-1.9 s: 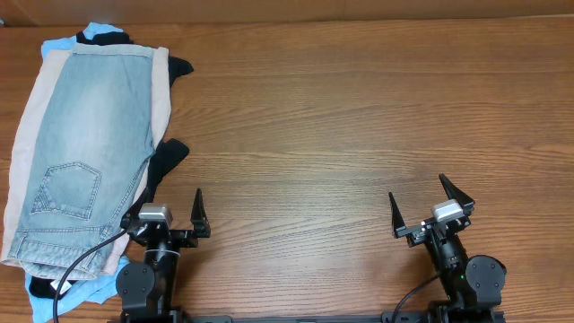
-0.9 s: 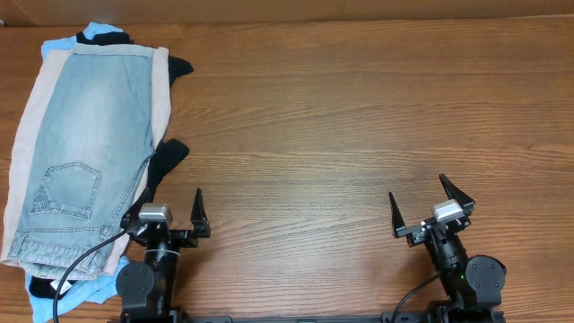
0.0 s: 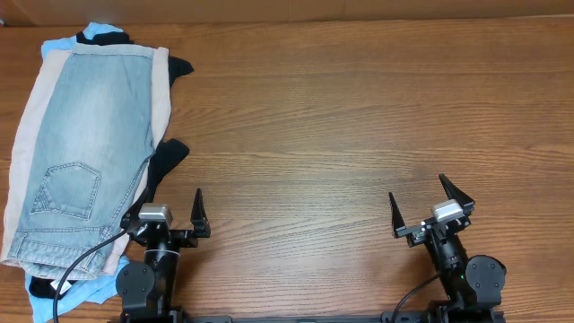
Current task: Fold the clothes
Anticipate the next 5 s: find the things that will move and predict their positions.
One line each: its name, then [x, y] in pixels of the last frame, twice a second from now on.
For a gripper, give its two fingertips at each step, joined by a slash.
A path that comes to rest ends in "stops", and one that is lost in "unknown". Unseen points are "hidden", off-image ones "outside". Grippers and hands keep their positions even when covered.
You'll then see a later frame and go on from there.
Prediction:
robot's left gripper: [150, 191]/[198, 191] [150, 191]/[198, 191] [150, 191]/[198, 191] [150, 191]/[198, 191] [149, 189]/[197, 189] [143, 180]/[193, 181] [145, 148]/[194, 148] [157, 129]/[203, 130] [135, 144]/[174, 139] [133, 155]/[167, 152] [139, 158]/[153, 156]
robot's right gripper: [391, 193]/[439, 176] [391, 193]/[439, 176] [391, 193]/[439, 176] [392, 192]/[440, 175] [393, 191]/[442, 173] [401, 187]/[454, 169] [401, 170]/[453, 150] [369, 133]/[405, 112] [352, 143]/[374, 128] stops

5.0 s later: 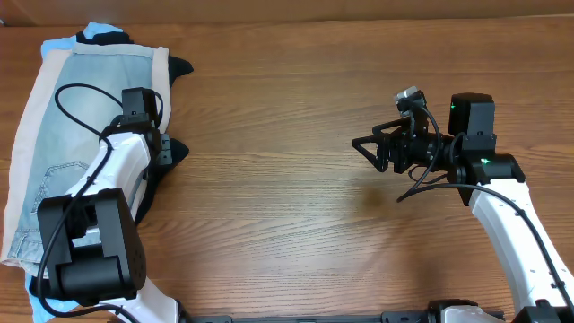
light blue denim shorts: [88, 160] [121, 153] [164, 146] [248, 142] [271, 141] [271, 141] [273, 141] [283, 140] [305, 139] [309, 139] [309, 139]
robot's left gripper: [139, 158]/[153, 156] [138, 142]/[138, 142] [219, 115]/[219, 115] [306, 109]/[325, 118] [243, 73]/[286, 81] [160, 76]/[204, 71] [170, 91]/[213, 86] [173, 96]/[214, 92] [172, 88]/[213, 83] [139, 86]/[180, 76] [141, 88]/[182, 79]
robot's right gripper: [355, 143]/[374, 130] [355, 143]/[374, 130] [362, 135]/[378, 127] [424, 116]/[442, 118] [401, 131]/[421, 134] [313, 171]/[335, 162] [306, 186]/[321, 180] [332, 177]/[332, 177] [358, 155]/[378, 155] [283, 207]/[309, 184] [292, 233]/[320, 204]

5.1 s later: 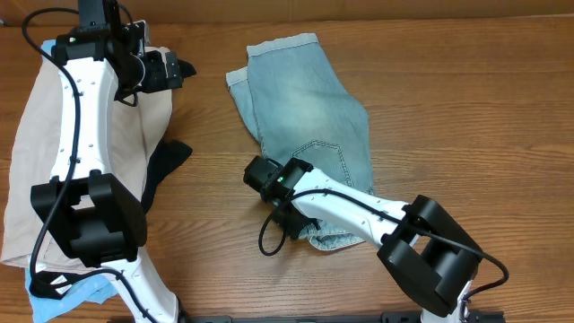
light blue denim shorts: [309, 139] [313, 140] [334, 138] [368, 134] [391, 132] [386, 131] [371, 144] [348, 147] [339, 153] [335, 155] [334, 155]
robot's left gripper: [141, 89]/[182, 79] [142, 93]/[182, 84] [165, 90]/[206, 87] [210, 91]/[249, 97] [254, 85]/[283, 99] [264, 105]/[272, 108] [230, 148]/[231, 148] [206, 150]/[207, 150] [195, 180]/[197, 181] [178, 163]/[221, 170] [221, 52]/[260, 63]
robot's right gripper: [297, 226]/[317, 206] [323, 180]/[325, 180] [439, 115]/[441, 116] [493, 112]/[515, 138] [456, 99]/[481, 124] [444, 100]/[468, 121] [442, 111]/[467, 132] [430, 119]/[456, 141] [431, 125]/[459, 148] [426, 133]/[437, 141] [403, 137]/[422, 148]

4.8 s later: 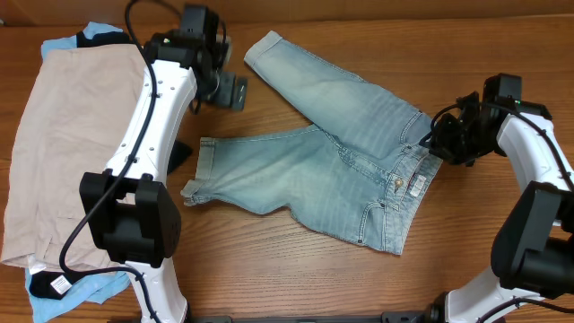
light blue denim shorts: [334, 155] [334, 155] [334, 155] [323, 161] [312, 167] [300, 170] [297, 169] stops
robot's left gripper: [200, 86]/[242, 92] [246, 71]/[280, 84] [252, 71]/[284, 81] [260, 83]/[282, 82] [264, 92]/[264, 92] [234, 85]/[234, 85] [227, 95]/[242, 95] [182, 104]/[223, 101] [174, 133]/[197, 129] [188, 110]/[212, 108] [202, 103]/[214, 102]
robot's right gripper: [420, 143]/[430, 150] [372, 124]/[393, 130] [364, 123]/[387, 127] [369, 121]/[393, 127] [370, 124]/[393, 129] [371, 139]/[395, 145] [370, 137]/[395, 143] [369, 132]/[395, 138] stops

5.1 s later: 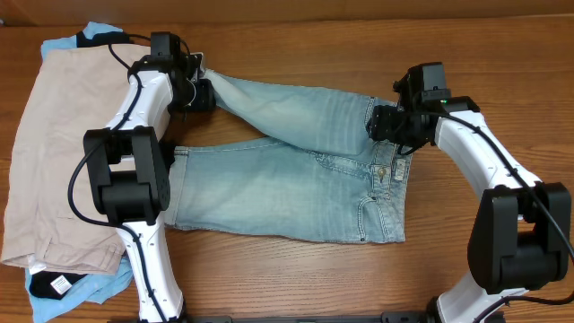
robot's left gripper: [203, 103]/[216, 102] [209, 96]/[228, 98] [203, 84]/[227, 88] [218, 68]/[241, 73] [225, 74]/[246, 79] [229, 79]/[241, 81] [221, 92]/[225, 92] [204, 108]/[205, 108] [174, 110]/[217, 113] [172, 96]/[215, 99] [171, 93]/[215, 95]
robot's right gripper: [369, 128]/[395, 134] [369, 128]/[395, 134] [369, 128]/[395, 134] [369, 128]/[394, 134] [369, 128]/[394, 134] [369, 128]/[394, 134] [369, 129]/[395, 135] [369, 134]/[395, 140] [378, 115]/[404, 120] [391, 114]/[412, 119] [395, 110]/[395, 110]

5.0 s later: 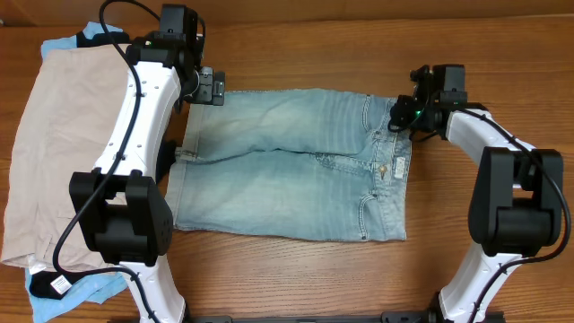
light blue denim shorts: [291, 165] [339, 131] [339, 133] [339, 133] [339, 133] [339, 133] [339, 133] [331, 137] [321, 136] stops
robot's left gripper: [171, 93]/[215, 95] [161, 84]/[205, 87] [160, 79]/[211, 81] [185, 141]/[235, 130] [202, 198]/[228, 167] [218, 193]/[241, 163] [227, 202]/[247, 185] [215, 204]/[216, 204] [201, 183]/[202, 183] [198, 183]/[199, 182] [194, 185]/[195, 184]
robot's right gripper: [395, 110]/[395, 110] [426, 63]/[447, 72] [441, 73]/[474, 94] [448, 128]/[486, 156] [461, 150]/[495, 188] [459, 148]/[491, 185] [456, 151]/[487, 187] [452, 161]/[478, 190] [406, 195]/[426, 216] [397, 198]/[417, 218] [405, 213]/[406, 214]

